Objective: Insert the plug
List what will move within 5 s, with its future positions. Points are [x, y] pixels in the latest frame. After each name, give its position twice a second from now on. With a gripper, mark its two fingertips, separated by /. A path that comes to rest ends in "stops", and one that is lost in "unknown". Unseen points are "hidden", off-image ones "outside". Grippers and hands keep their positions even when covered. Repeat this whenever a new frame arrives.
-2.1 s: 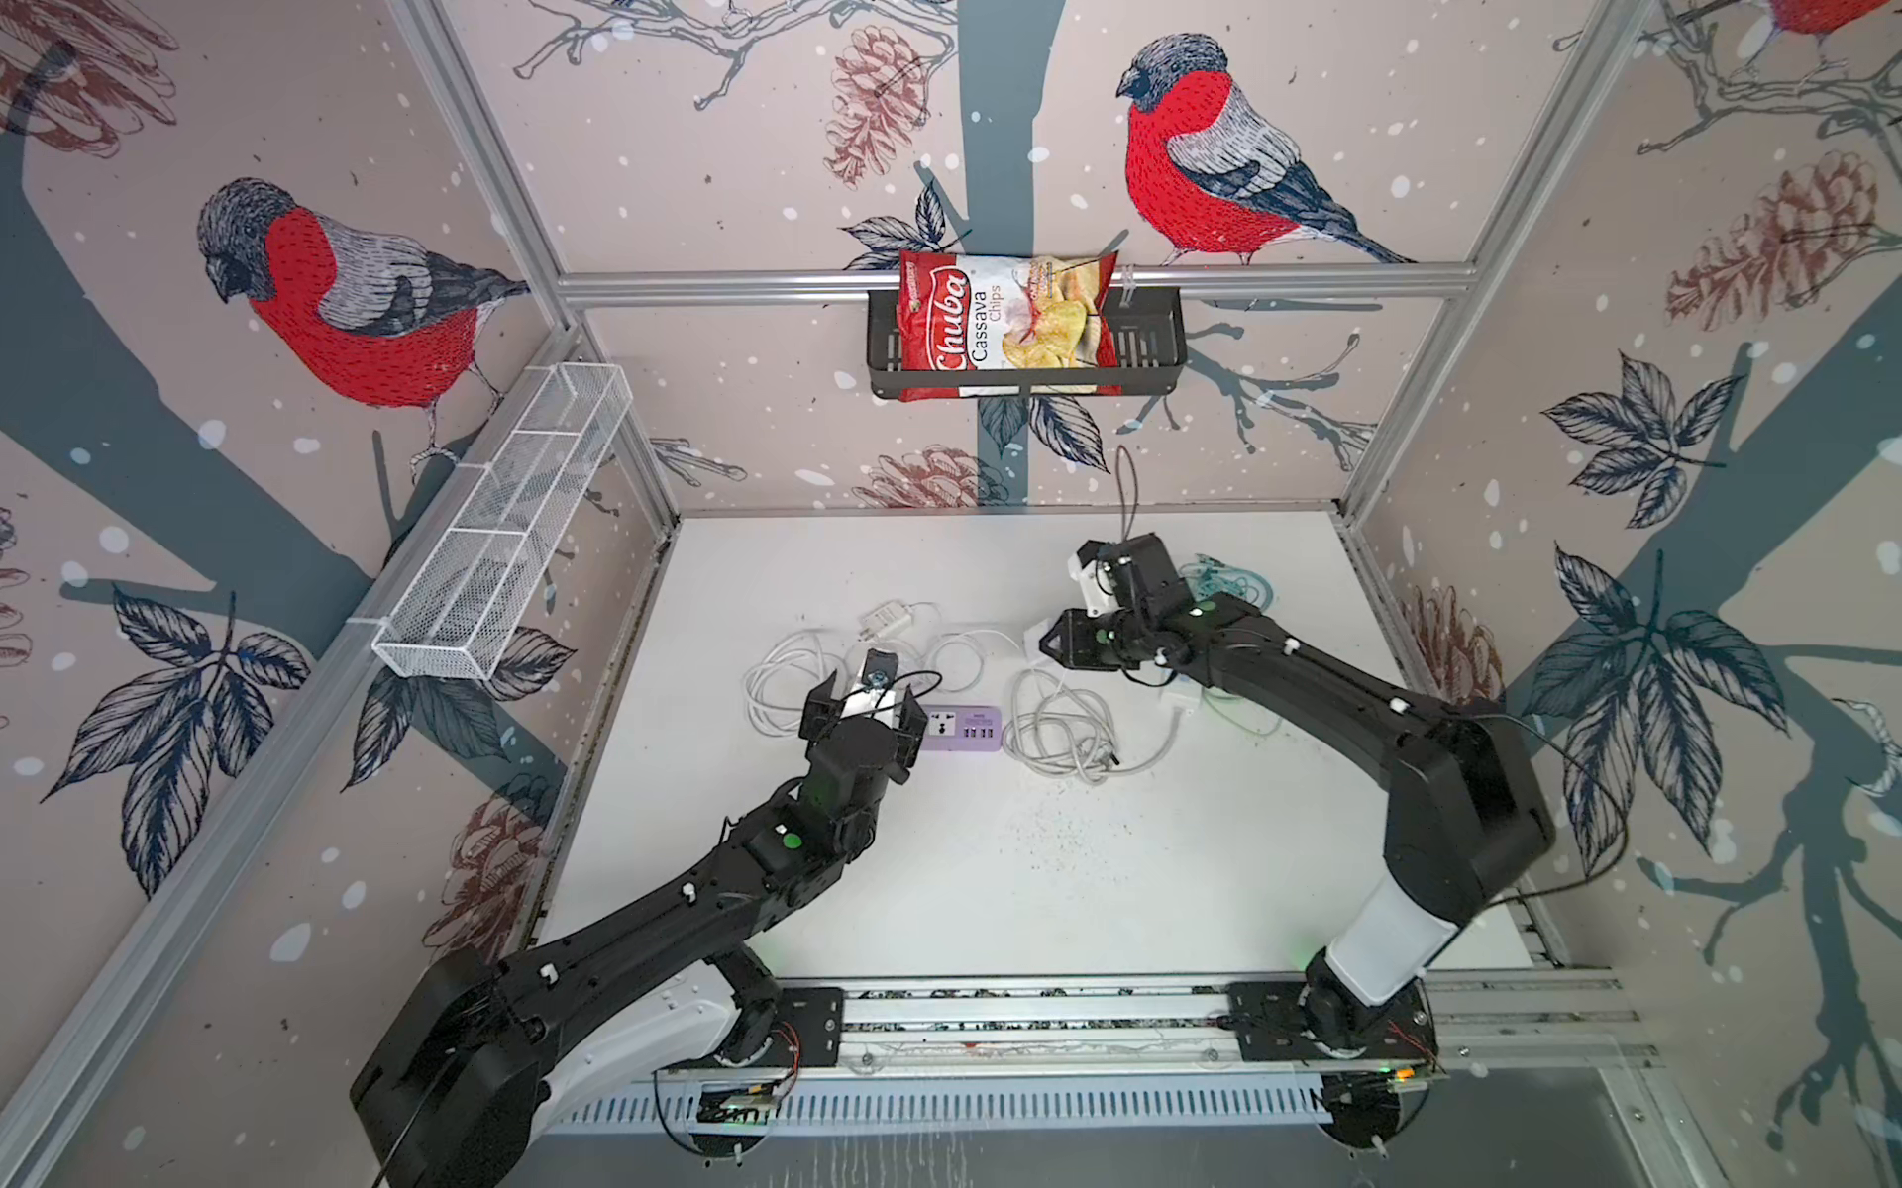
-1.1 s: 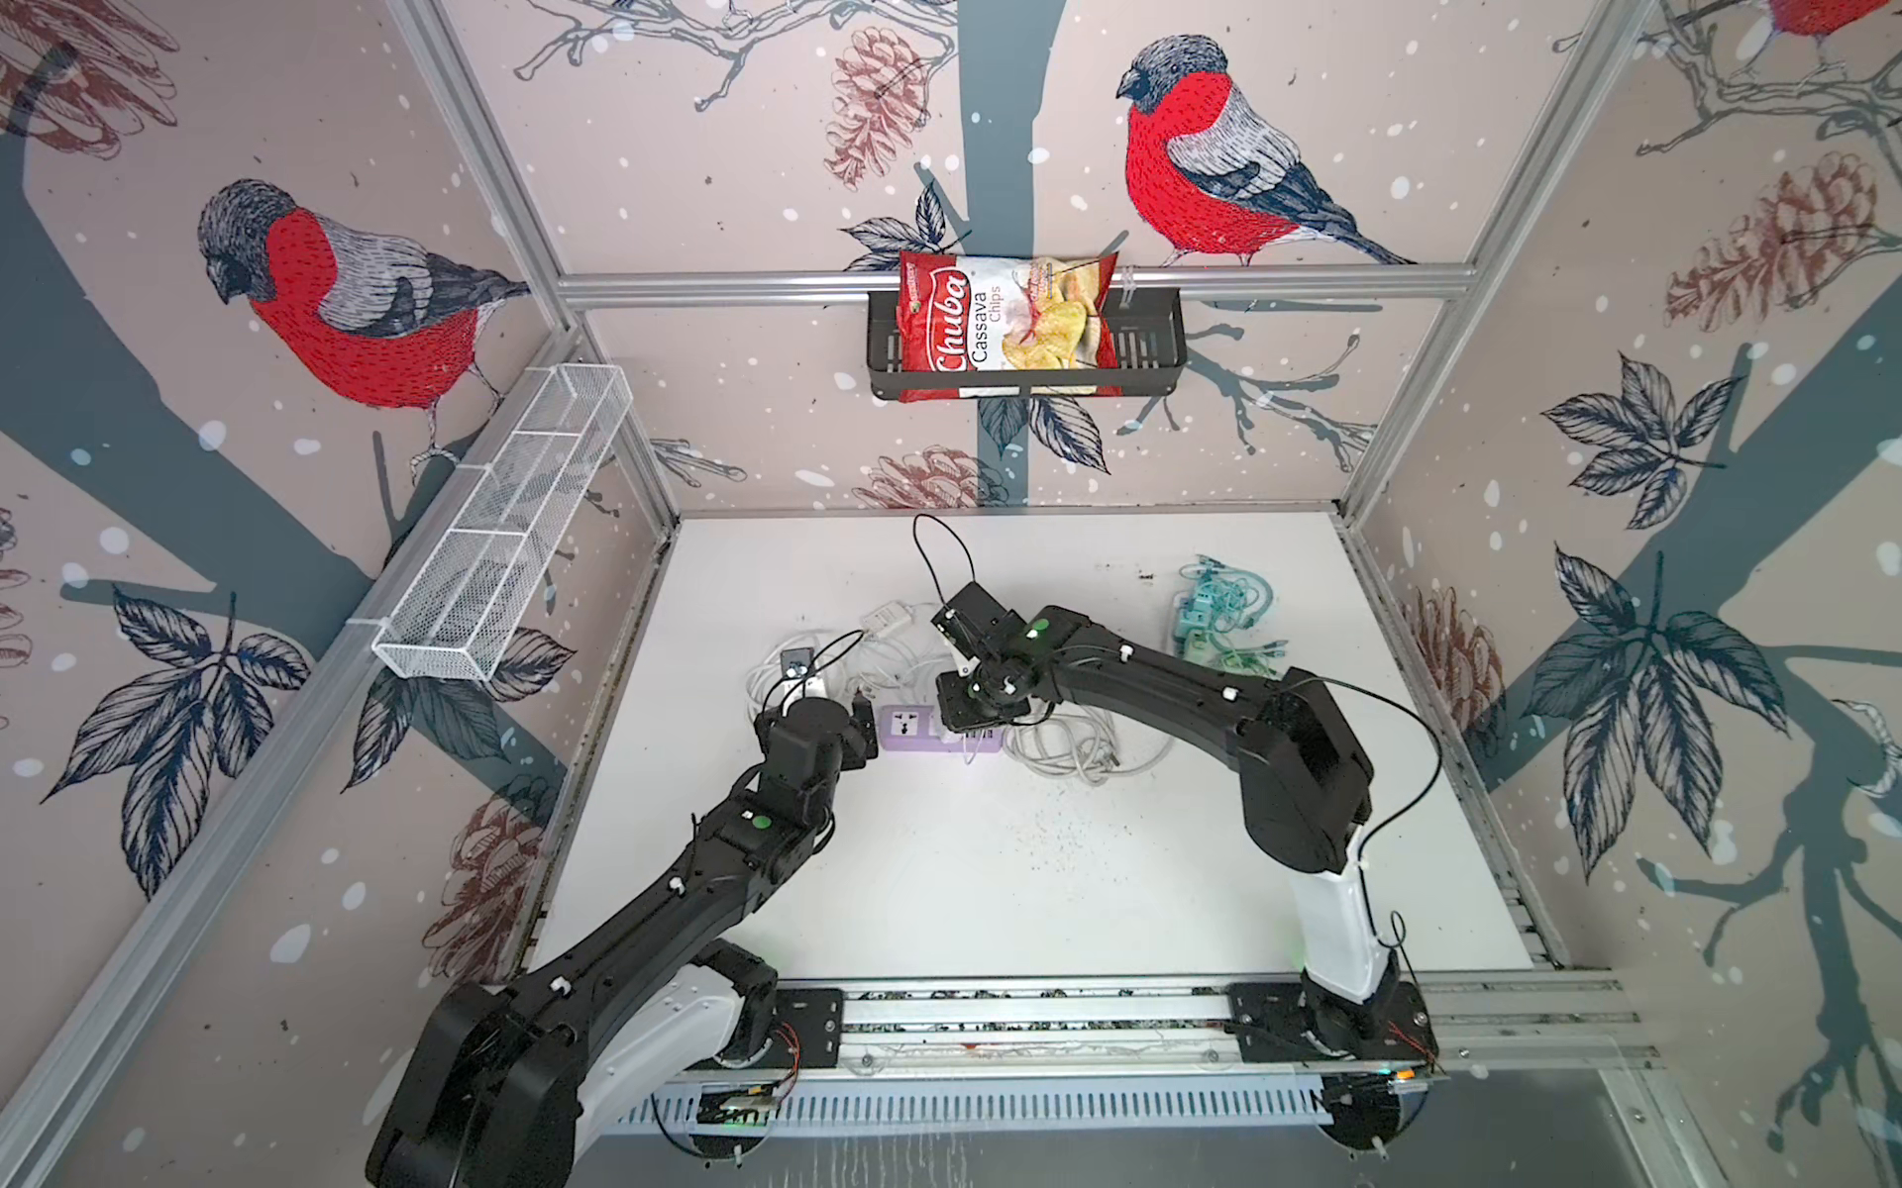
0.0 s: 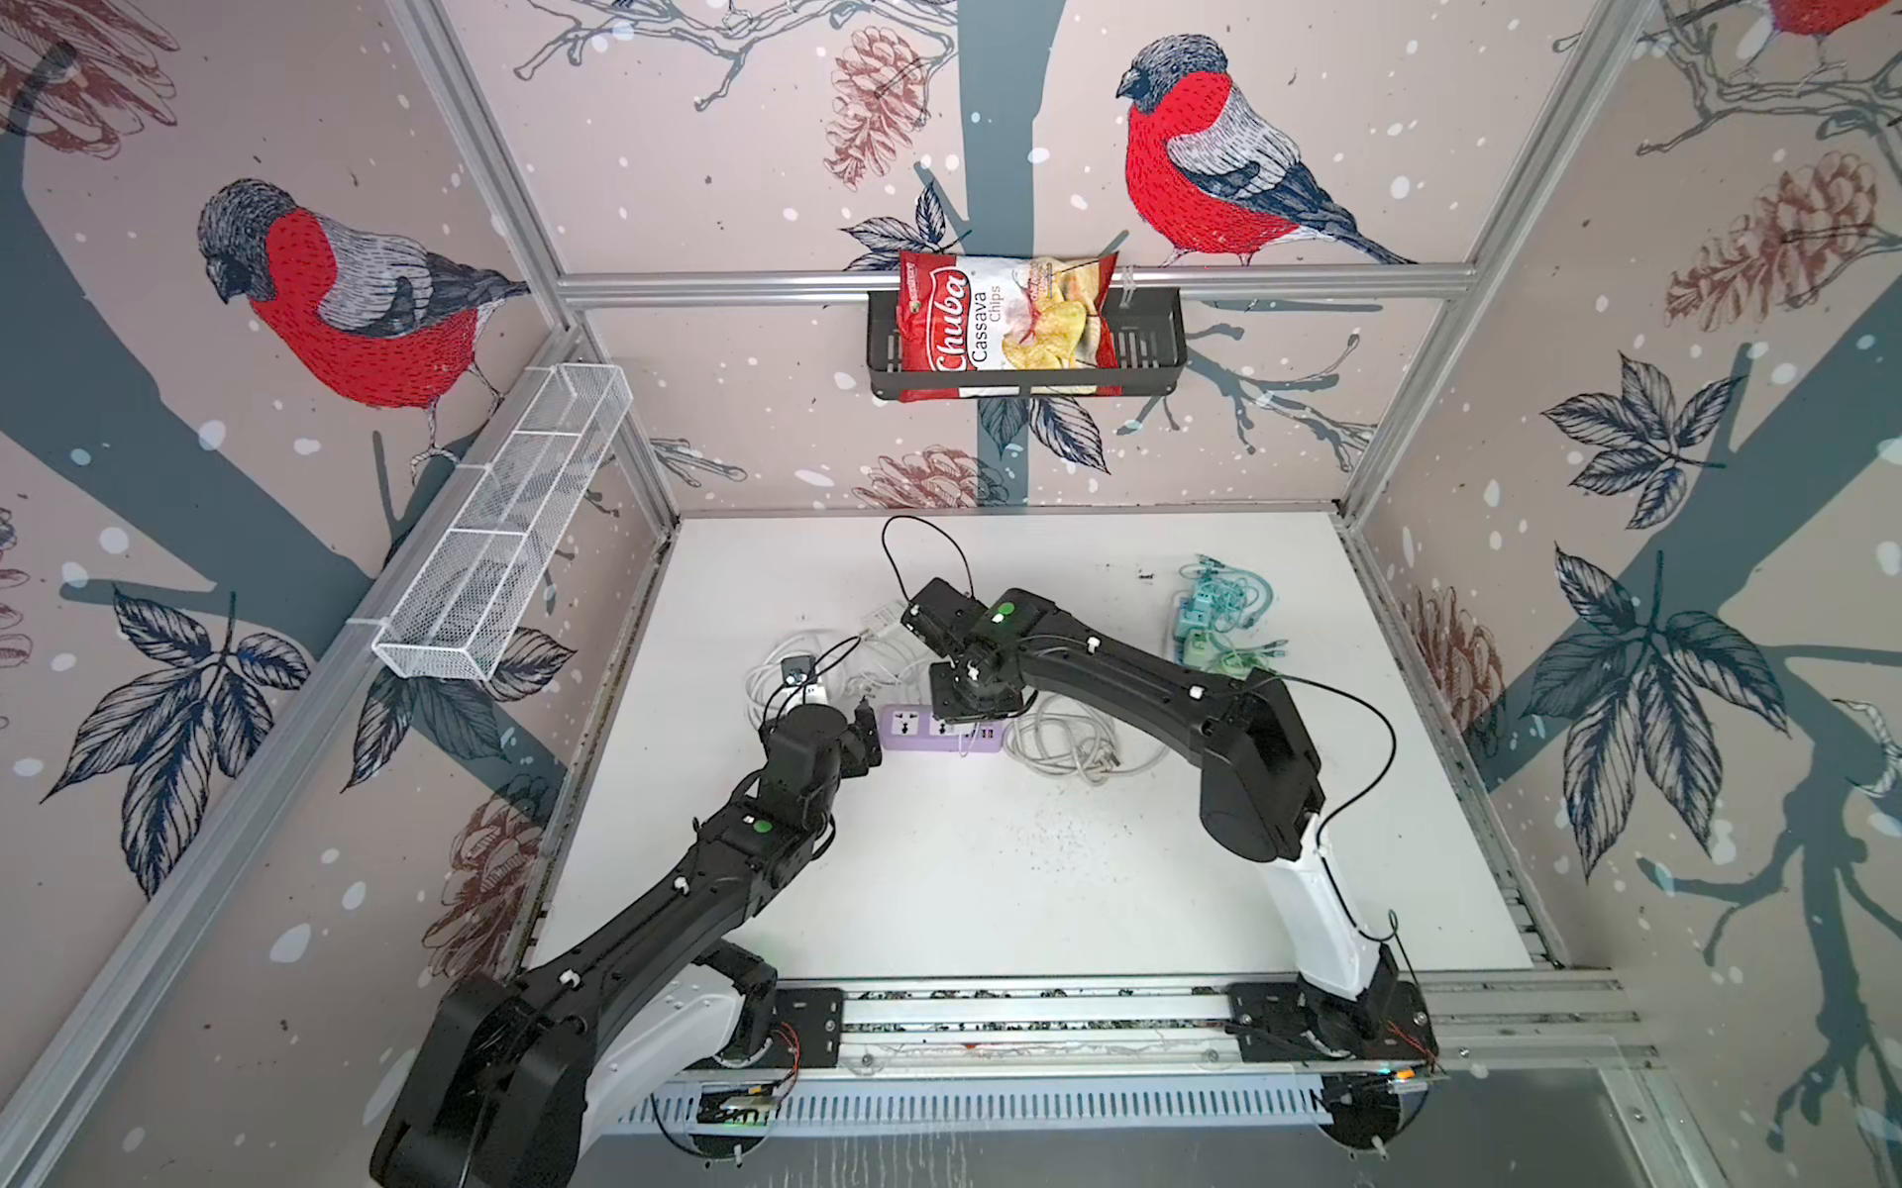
robot's left gripper: [800, 713]/[864, 704] [799, 713]/[863, 704] [802, 713]/[865, 706] [800, 713]/[864, 707] [797, 709]/[861, 702] [791, 704]/[857, 697] [791, 703]/[857, 696] [792, 705]/[857, 698] [792, 706]/[857, 699] [805, 709]/[866, 705] [843, 704]/[899, 704]
robot's right gripper: [952, 710]/[973, 708] [939, 709]/[960, 707] [933, 713]/[954, 711] [933, 719]/[954, 716] [934, 718]/[954, 715] [931, 723]/[951, 721] [932, 725]/[952, 723] [932, 726]/[952, 724] [929, 713]/[949, 710] [987, 728]/[1008, 722] [965, 726]/[985, 720]

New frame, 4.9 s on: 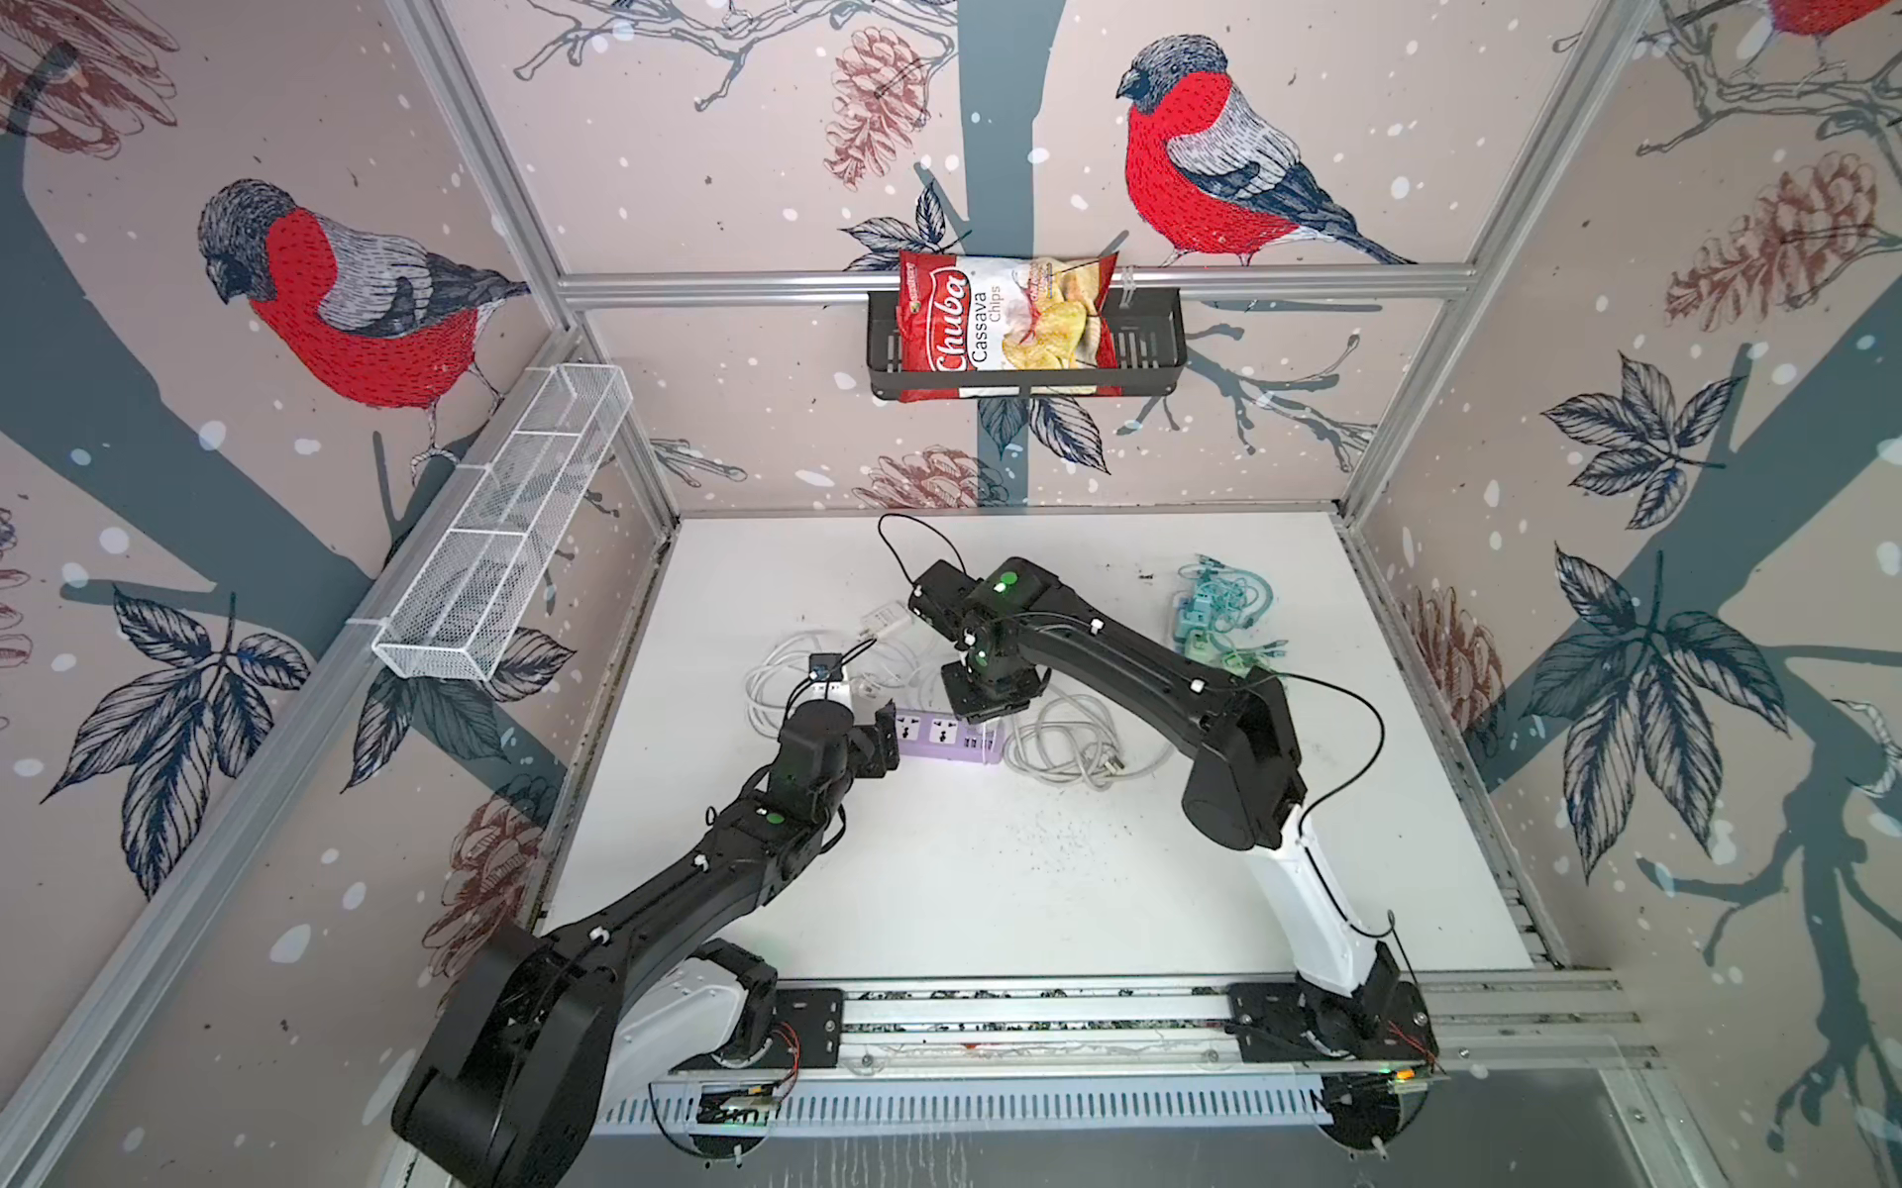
small white charger plug: [978, 716] [972, 732] [987, 737] [986, 744] [981, 763] [969, 763] [969, 759] [965, 757] stops
robot's left gripper: [835, 708]/[892, 708] [862, 704]/[911, 701] [888, 690]/[930, 686] [895, 718]/[932, 715] [903, 738]/[939, 735] [893, 734]/[931, 732] [875, 729]/[916, 727] [854, 732]/[899, 728] stops
robot's right gripper: [973, 720]/[994, 714] [973, 742]/[994, 736] [980, 746]/[1001, 741] [969, 759]/[990, 754] [974, 774]/[996, 769] [955, 780]/[977, 775] [956, 767]/[978, 765] [953, 762]/[975, 761] [953, 770]/[975, 769] [951, 766]/[973, 765] [948, 753]/[970, 753]

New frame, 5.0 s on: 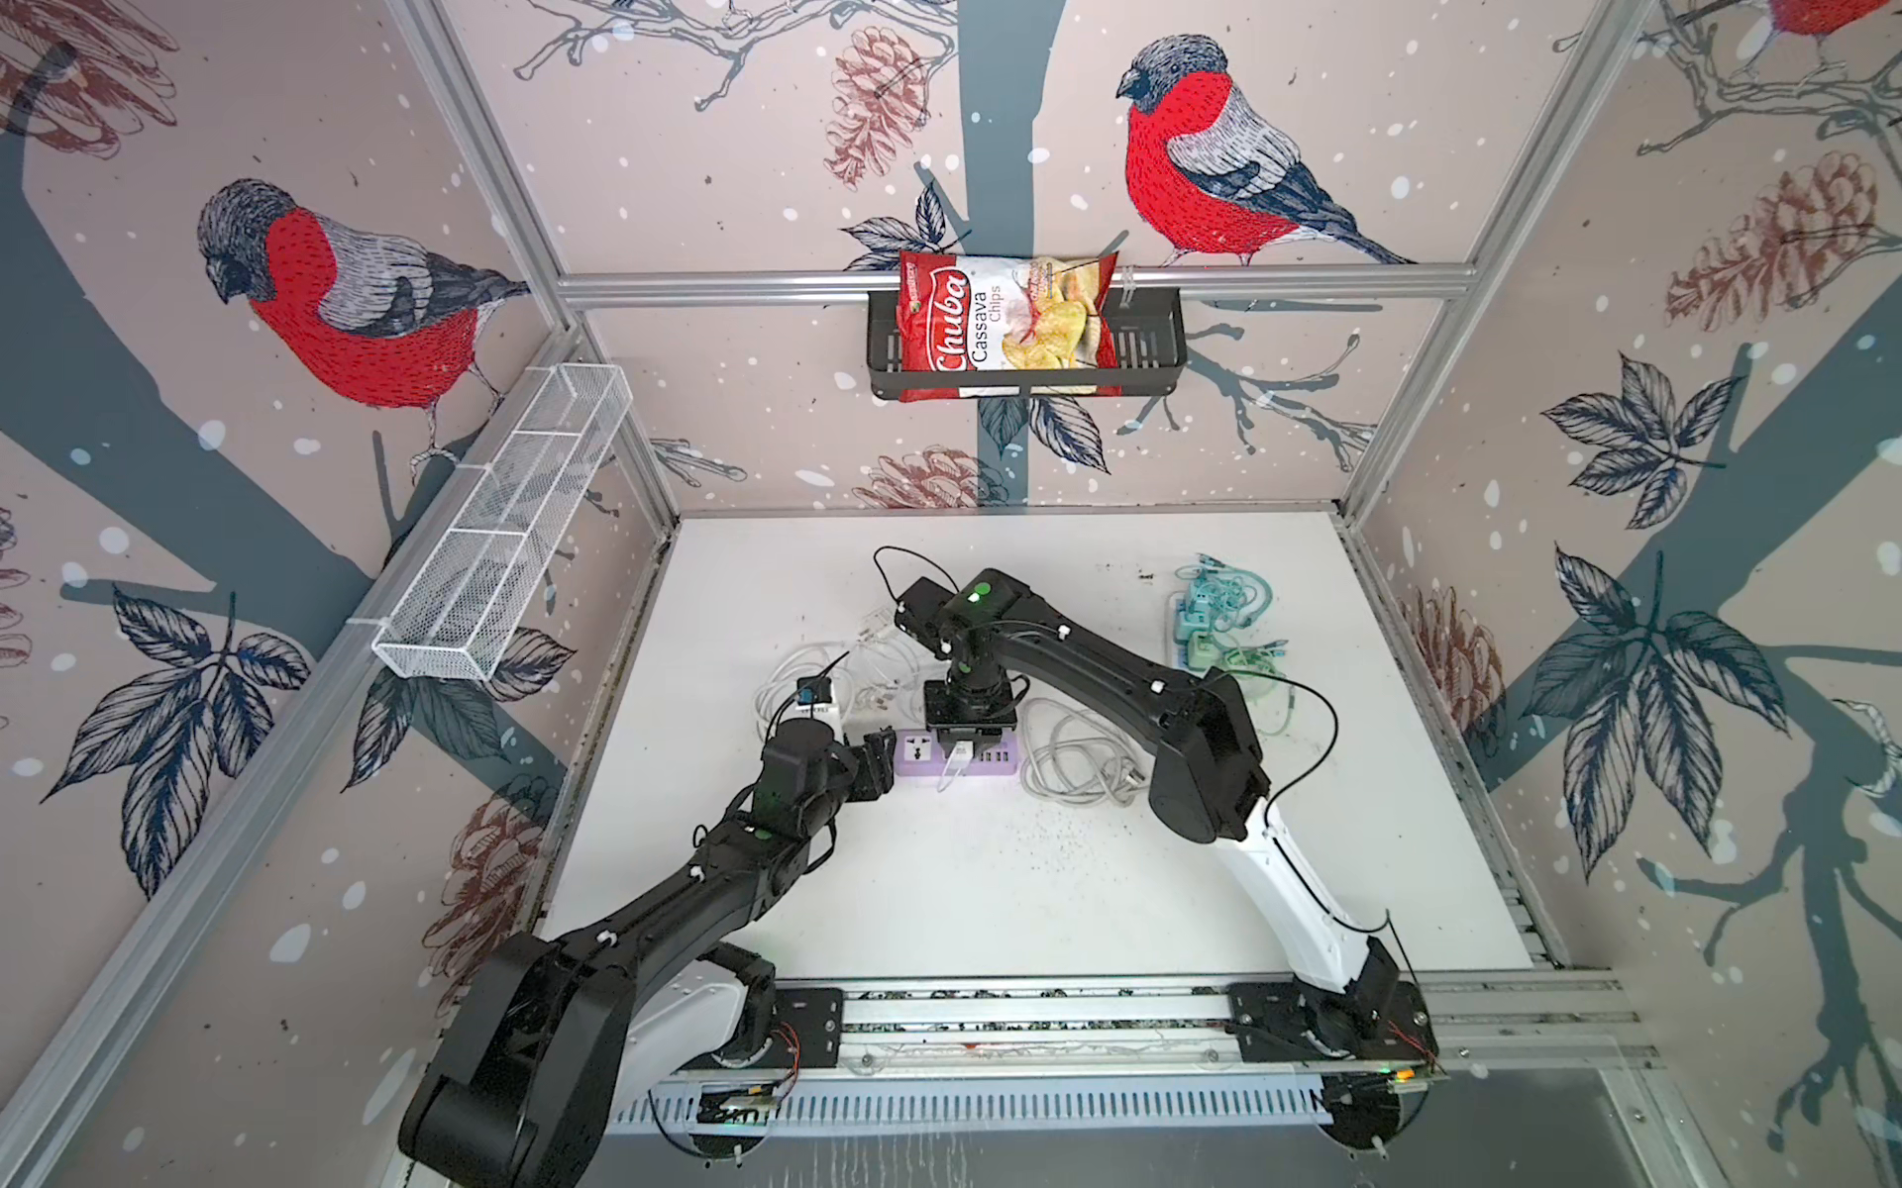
robot's left gripper: [848, 740]/[893, 735] [848, 741]/[893, 737] [864, 735]/[904, 731] [877, 730]/[915, 726] [891, 730]/[919, 727] [895, 748]/[922, 746] [906, 779]/[934, 776] [923, 789]/[951, 793] [914, 799]/[942, 803] [941, 789]/[967, 797] [955, 772]/[964, 775]

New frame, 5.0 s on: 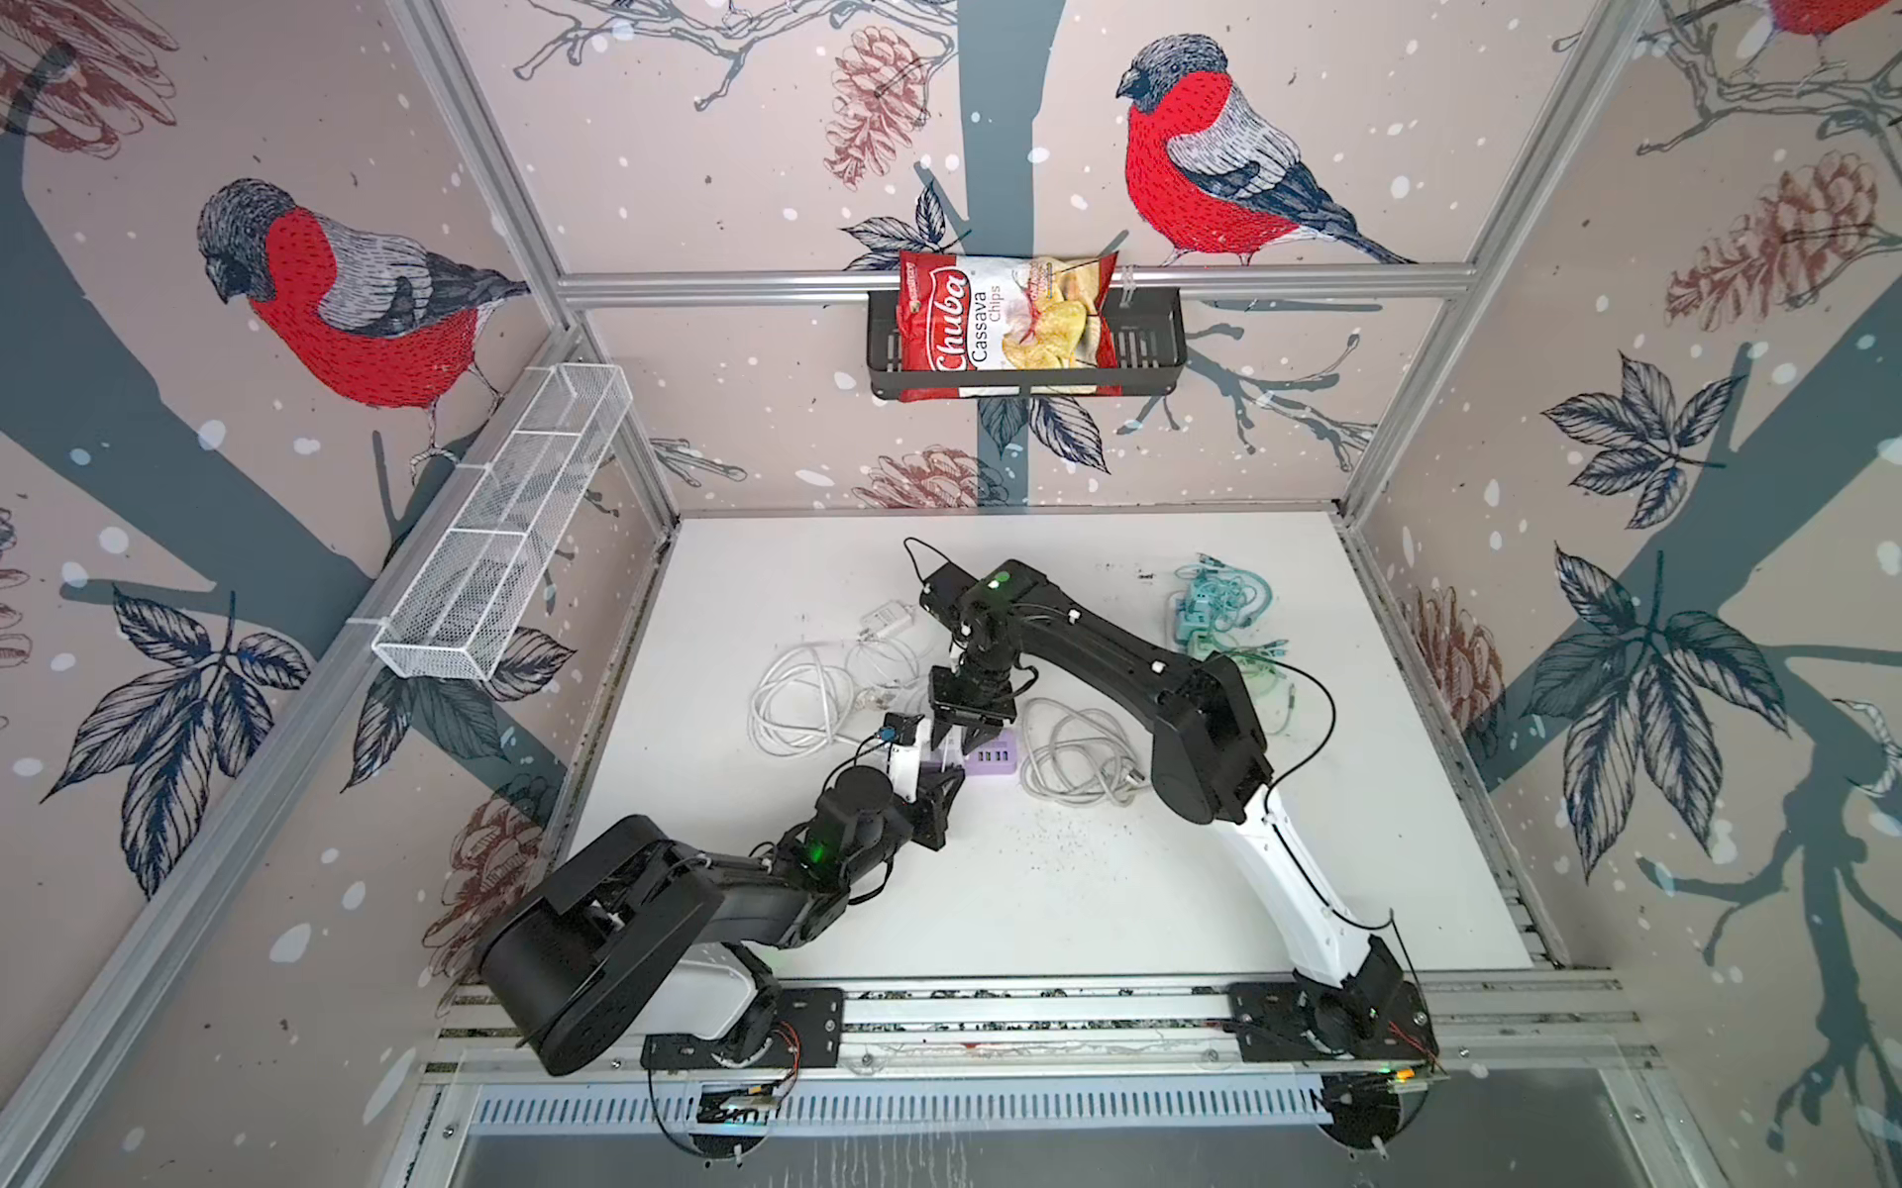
purple power strip: [957, 754] [957, 754] [938, 754] [917, 747] [918, 732] [926, 728] [946, 725] [991, 722] stops
small white charger plug: [954, 740] [954, 740] [940, 735] [924, 726] [924, 716] [932, 713] [952, 710] [995, 707] stops
coiled thick white power cord: [1085, 757] [1085, 757] [1085, 757] [1085, 757] [1085, 757] [1085, 757] [1085, 757] [1118, 760] stops
robot's left gripper: [955, 772]/[964, 776] [966, 783]/[968, 784] [989, 781]/[996, 784] [935, 756]/[982, 770] [884, 759]/[950, 770] [855, 749]/[924, 748] [797, 714]/[868, 696] [783, 647]/[856, 631] [826, 614]/[891, 616] [852, 613]/[905, 622] [852, 622]/[898, 632]
robot's right gripper: [934, 758]/[960, 762] [932, 756]/[959, 761] [914, 756]/[939, 762] [901, 751]/[926, 757] [903, 722]/[929, 725] [909, 724]/[945, 723] [933, 728]/[972, 728] [983, 724]/[1022, 725] [992, 722]/[1037, 720] [1005, 726]/[1049, 725] [1017, 726]/[1060, 726]

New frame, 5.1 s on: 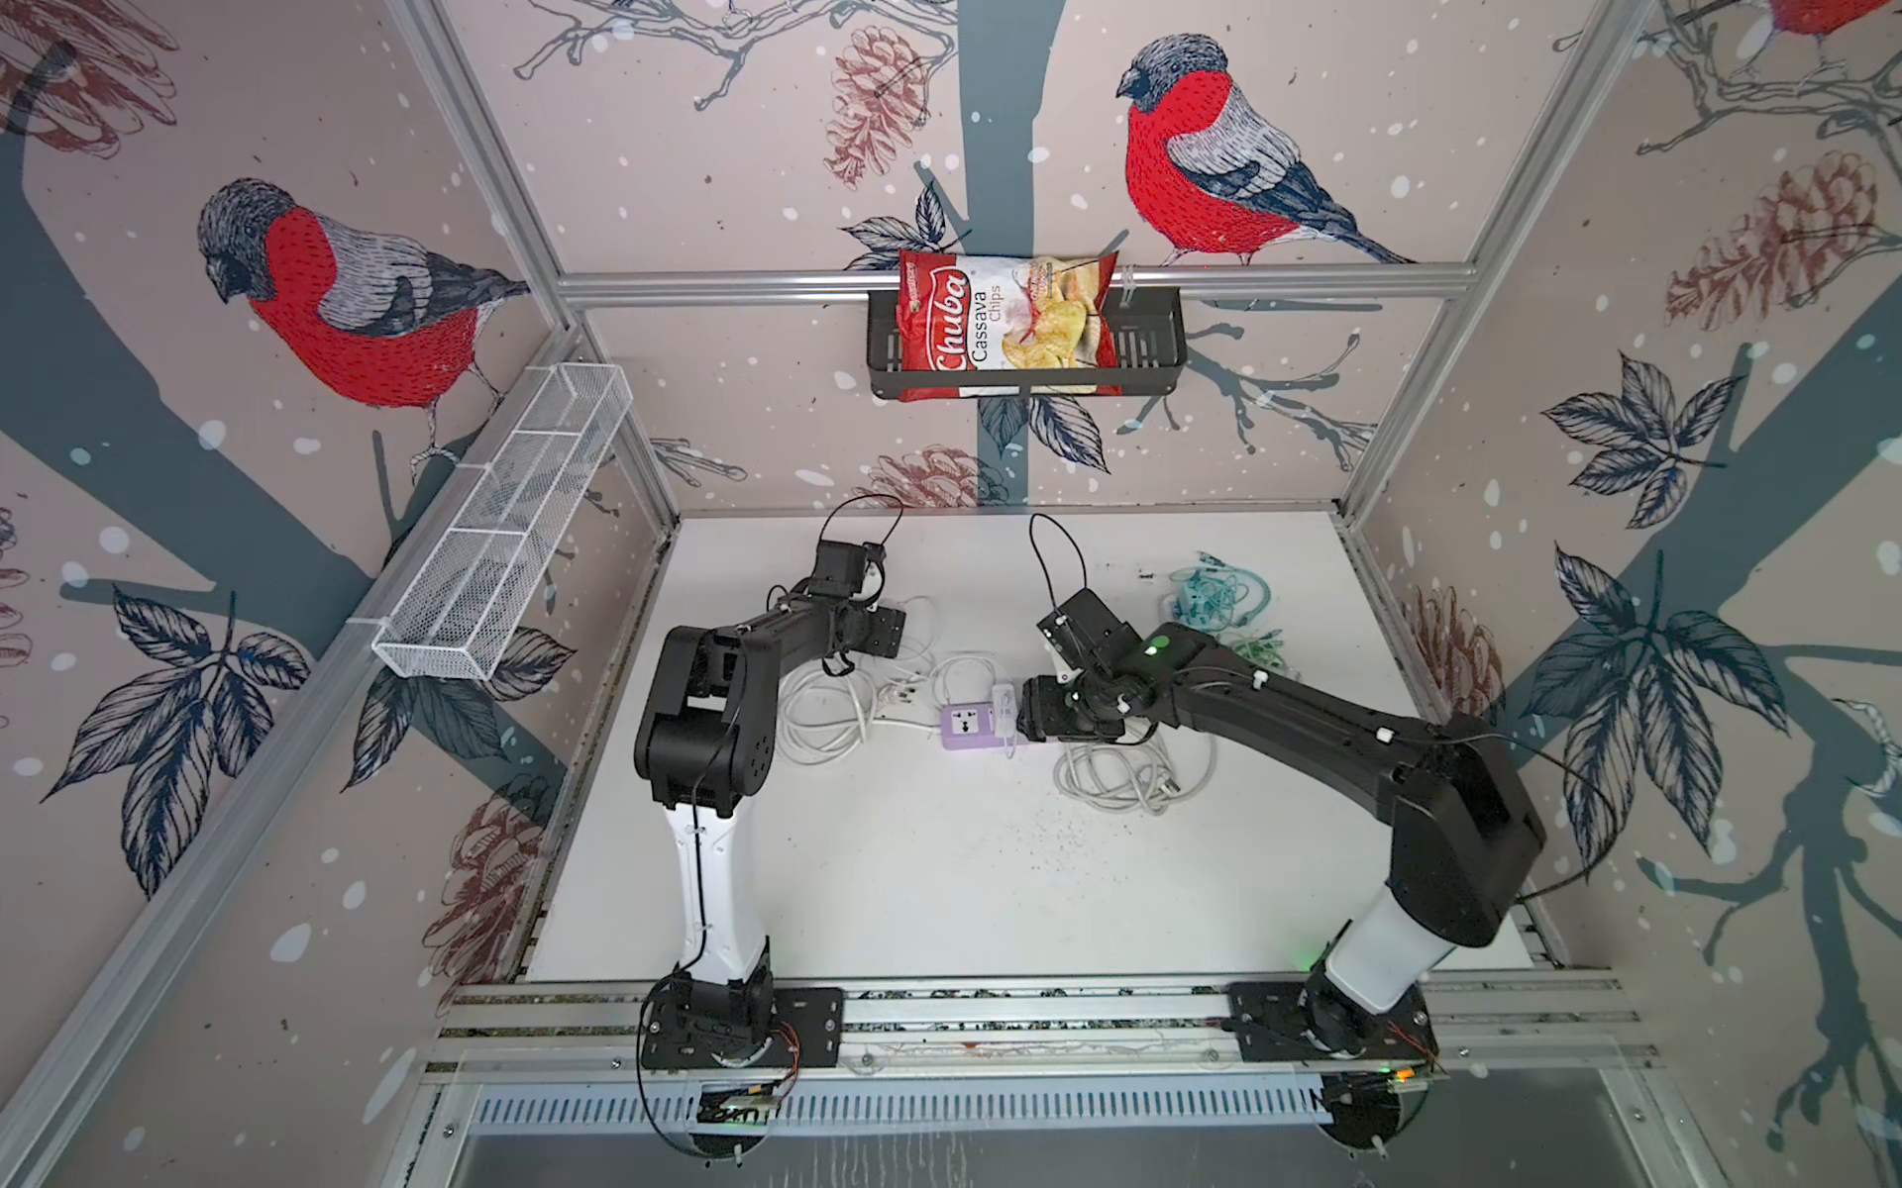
white adapter with thin cable: [883, 621] [883, 621] [883, 621] [909, 573] [975, 583] [1041, 593] [1094, 478] [1034, 324] [948, 413] [876, 331] [883, 291]
robot's left gripper: [853, 622]/[899, 633] [866, 617]/[899, 625] [872, 620]/[899, 627] [896, 574]/[926, 586] [943, 546]/[974, 567] [1033, 605]/[1061, 636] [1073, 468]/[1108, 502] [1009, 316]/[1049, 350] [932, 387]/[966, 413] [844, 299]/[882, 316] [827, 274]/[868, 286]
robot's right gripper: [1018, 726]/[1061, 727] [1026, 726]/[1069, 726] [1053, 712]/[1096, 716] [1087, 668]/[1131, 675] [1111, 644]/[1153, 650] [1137, 631]/[1178, 635] [1178, 648]/[1218, 651] [1203, 665]/[1242, 669] [1190, 671]/[1230, 677] [1157, 661]/[1198, 669] [1141, 653]/[1180, 661]

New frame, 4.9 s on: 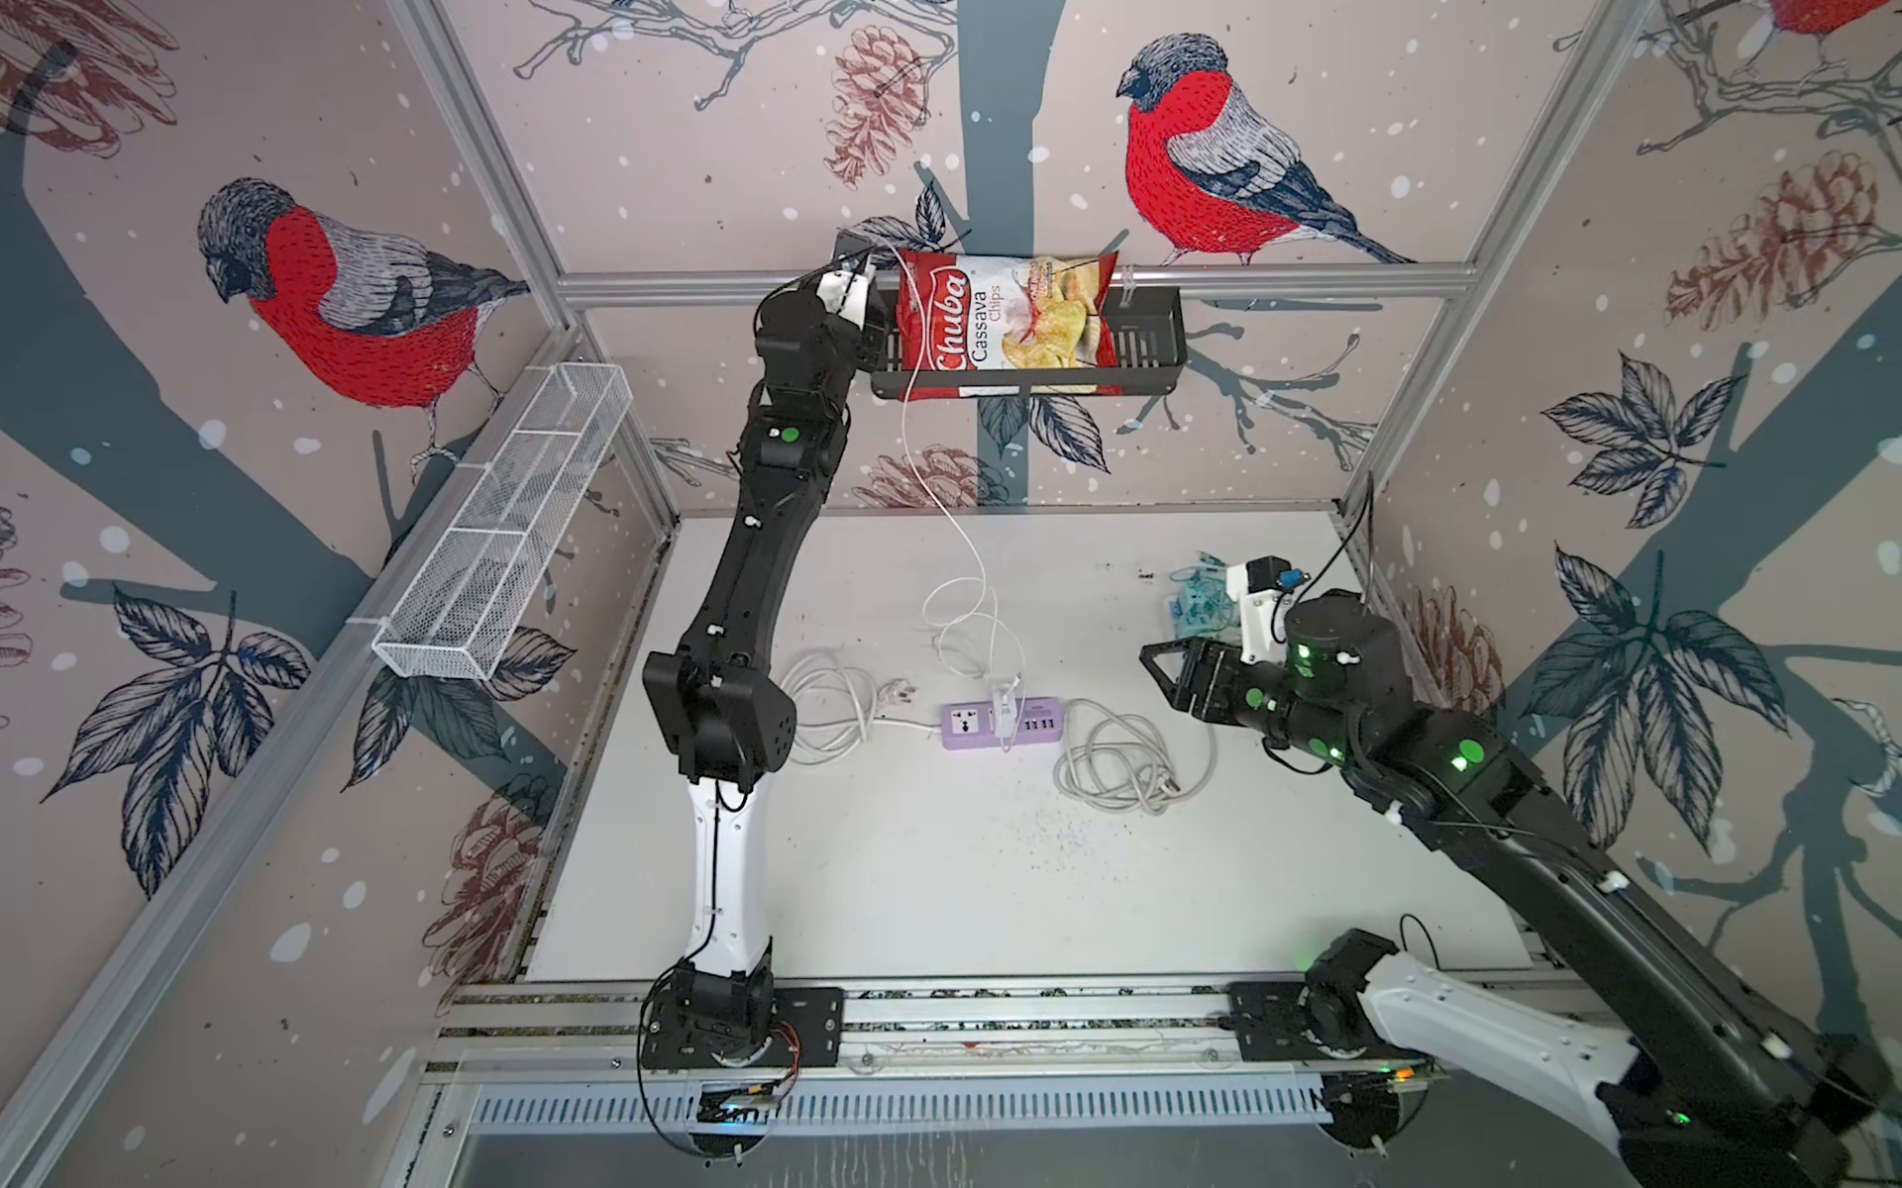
white adapter with thin cable: [874, 291] [918, 291] [1035, 375] [1027, 368] [917, 303] [911, 347] [935, 478] [961, 536] [963, 558] [975, 561] [984, 561]
robot's left gripper: [829, 268]/[869, 282] [903, 285]/[941, 299] [1039, 371]/[1067, 393] [1055, 375]/[1084, 403] [887, 301]/[917, 312] [907, 320]/[930, 335] [936, 496]/[955, 509] [962, 526]/[979, 552] [970, 542]/[989, 571] stops
robot's right gripper: [1144, 652]/[1184, 660] [1137, 658]/[1176, 665] [1171, 624]/[1212, 636] [1164, 620]/[1204, 629] [1142, 623]/[1182, 633] [1063, 654]/[1097, 659] [1021, 636]/[1054, 638] [995, 532]/[1028, 536] [982, 550]/[1018, 550] [969, 554]/[999, 553] [975, 564]/[993, 563]

